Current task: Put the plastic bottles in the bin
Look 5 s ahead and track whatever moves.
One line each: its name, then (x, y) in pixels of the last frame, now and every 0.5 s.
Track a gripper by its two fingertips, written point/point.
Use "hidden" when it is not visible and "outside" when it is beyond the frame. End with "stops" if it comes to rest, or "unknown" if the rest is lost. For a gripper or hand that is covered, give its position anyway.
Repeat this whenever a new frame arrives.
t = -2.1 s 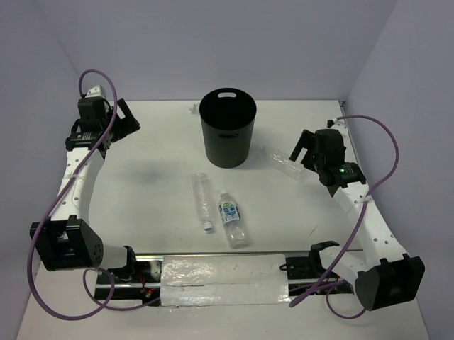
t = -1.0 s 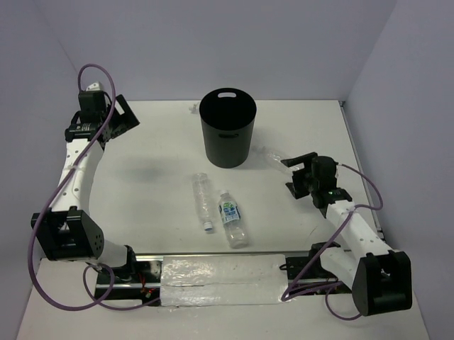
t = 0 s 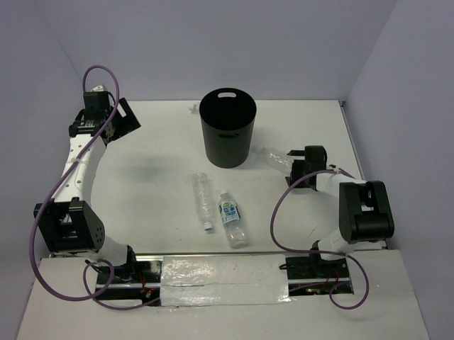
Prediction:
clear crinkled plastic bottle: (280, 161) (286, 158) (306, 60) (243, 87) (229, 113) (233, 117) (234, 118) (236, 120) (236, 120) hidden hidden
plastic bottle with blue-green label: (232, 220) (232, 220) (232, 220) (232, 220) (232, 220) (232, 220) (233, 219) (243, 196) (261, 124) (231, 82) hidden
robot's left gripper: (115, 136)/(137, 124) (114, 137)/(136, 126) (119, 137)/(141, 126) (121, 139)/(142, 128) (122, 140)/(143, 129) (125, 138)/(147, 128) (128, 141)/(149, 130) (128, 143)/(149, 132) (127, 142)/(149, 132) (127, 144)/(149, 133) (128, 146)/(150, 136)
robot's right gripper: (289, 155)/(287, 177) (297, 152)/(297, 164) (311, 52)/(322, 62) (224, 81)/(240, 80) (217, 89)/(246, 85) (233, 183)/(257, 177) (221, 218)/(243, 210) (227, 212)/(242, 208) (255, 119)/(275, 119) (224, 76)/(244, 78) (209, 81)/(237, 82)

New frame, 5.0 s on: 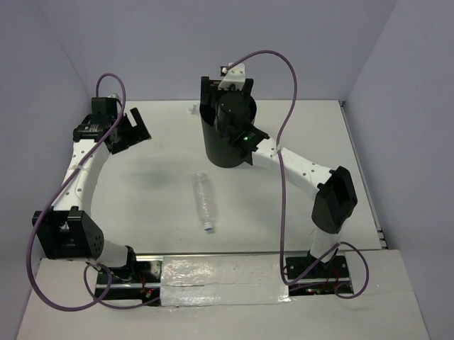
slim clear bottle with blue-white cap: (204, 202) (204, 202) (203, 202) (202, 199) (201, 165) (250, 66) (224, 82) hidden (214, 114) stops
robot's left gripper: (128, 146)/(150, 136) (129, 146)/(150, 136) (127, 145)/(149, 135) (127, 145)/(149, 135) (125, 144)/(147, 134) (124, 141)/(146, 130) (123, 139)/(146, 129) (131, 133)/(152, 122) (165, 104)/(181, 90) (192, 120)/(197, 102) (195, 116)/(195, 98)
robot's right gripper: (209, 81)/(237, 82) (224, 95)/(253, 94) (194, 198)/(218, 189) (192, 208)/(211, 201) (192, 173)/(206, 167) (237, 69)/(255, 71) (218, 88)/(237, 87) (216, 95)/(243, 93) (255, 89)/(288, 91) (278, 114)/(309, 118) (273, 120)/(304, 124)

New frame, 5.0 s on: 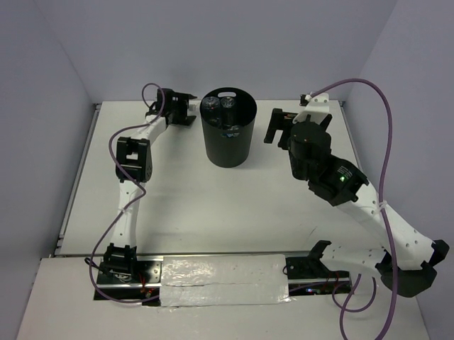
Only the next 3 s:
clear plastic bottle with white cap: (214, 111) (214, 111) (208, 106) (169, 59) (198, 70) (224, 105) (229, 116)
robot's left gripper: (195, 116)/(195, 98) (196, 113)/(195, 99) (188, 109)/(189, 101) (141, 43)/(146, 35) (178, 33)/(189, 32) (217, 68)/(227, 69) (225, 82)/(249, 87)
robot's right gripper: (273, 120)/(304, 124) (268, 123)/(299, 125) (267, 124)/(297, 127) (282, 127)/(312, 132) (289, 136)/(318, 142) (294, 141)/(323, 148) (296, 144)/(325, 152)

